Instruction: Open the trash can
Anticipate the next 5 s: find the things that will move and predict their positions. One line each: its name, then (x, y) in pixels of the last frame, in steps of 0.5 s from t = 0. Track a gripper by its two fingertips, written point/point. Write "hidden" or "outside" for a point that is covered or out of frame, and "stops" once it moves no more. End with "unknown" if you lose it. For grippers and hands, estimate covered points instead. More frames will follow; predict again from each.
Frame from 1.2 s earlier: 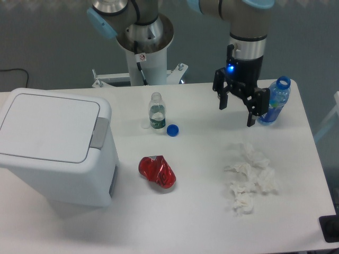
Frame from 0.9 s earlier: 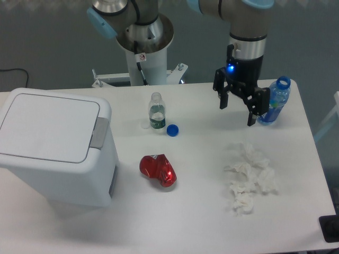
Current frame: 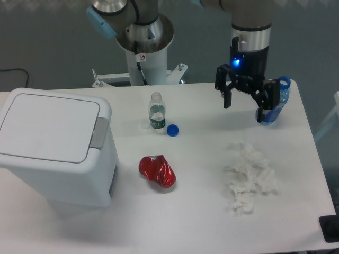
white trash can lid: (48, 128) (48, 128) (48, 128) (48, 128) (48, 128) (48, 128) (48, 128) (48, 128) (46, 123) (17, 107) (9, 106)
gripper: (260, 120)/(229, 107) (243, 124)/(205, 116) (205, 132)/(165, 125) (176, 137)/(135, 129) (154, 143)/(113, 134) (145, 147)/(105, 137) (141, 148)/(102, 138) (140, 148)/(102, 138) (140, 149)/(102, 139) (140, 148)/(102, 139) (144, 146)/(105, 137)

